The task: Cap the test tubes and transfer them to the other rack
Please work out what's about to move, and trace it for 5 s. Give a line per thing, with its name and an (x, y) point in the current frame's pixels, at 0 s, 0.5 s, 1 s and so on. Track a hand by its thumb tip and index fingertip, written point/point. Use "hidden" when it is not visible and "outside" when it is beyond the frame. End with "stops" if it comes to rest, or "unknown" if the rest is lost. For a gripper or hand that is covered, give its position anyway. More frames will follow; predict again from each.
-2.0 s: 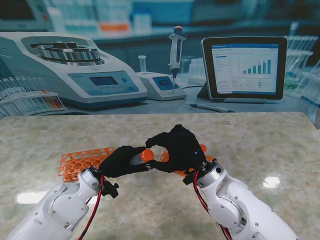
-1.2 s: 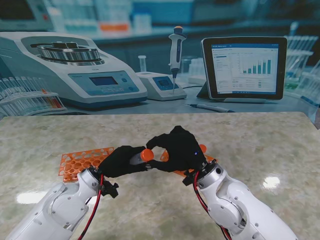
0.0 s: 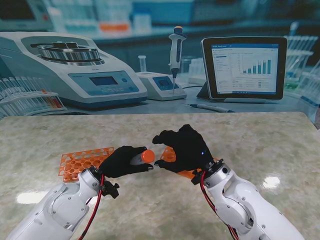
right hand: (155, 164)/(154, 141) (155, 163)/(153, 137) (153, 165)/(149, 141) (151, 166)/(146, 144) (151, 166)/(145, 145) (150, 166)/(144, 147) stops

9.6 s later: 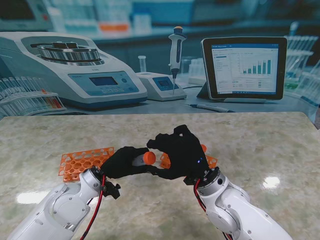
robot's right hand: (151, 152) (151, 152) (151, 153) (150, 154) (150, 154) (149, 156) (149, 157) (150, 159) stops

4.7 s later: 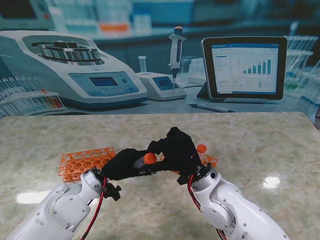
right hand: (148, 167)/(149, 150) (148, 168)/(150, 150) (147, 169)/(148, 148) (146, 170)/(146, 144) (148, 170)/(147, 145) (149, 170)/(149, 146) (150, 170)/(150, 147) (150, 170)/(150, 148) (150, 169)/(150, 149) (149, 168)/(152, 150) (148, 167)/(155, 151)

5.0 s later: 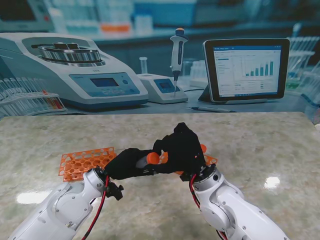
left hand: (152, 172)/(152, 151) (155, 172)/(153, 152) (157, 172)/(153, 152) (158, 173)/(154, 153) (158, 173)/(154, 153) (158, 173)/(154, 153) (157, 173)/(154, 153) (156, 173)/(154, 152) stops
right hand: (148, 167)/(155, 151) (149, 165)/(155, 147) (149, 163)/(155, 142) (150, 162)/(155, 140) (153, 166)/(157, 142) (154, 170)/(156, 146) (154, 171)/(155, 149) (154, 170)/(154, 150) (152, 170)/(153, 150) (151, 170)/(155, 151) (151, 170)/(157, 153)

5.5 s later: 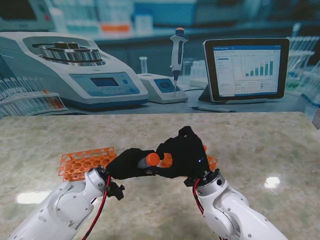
right hand: (151, 170)/(159, 155) (154, 170)/(161, 149) (158, 171)/(161, 151) (157, 170)/(158, 151) (155, 170)/(157, 151) (154, 170)/(156, 151) (153, 170)/(156, 151) (152, 169)/(159, 152) (152, 169)/(163, 155) (155, 169)/(164, 154) (158, 170)/(162, 149)

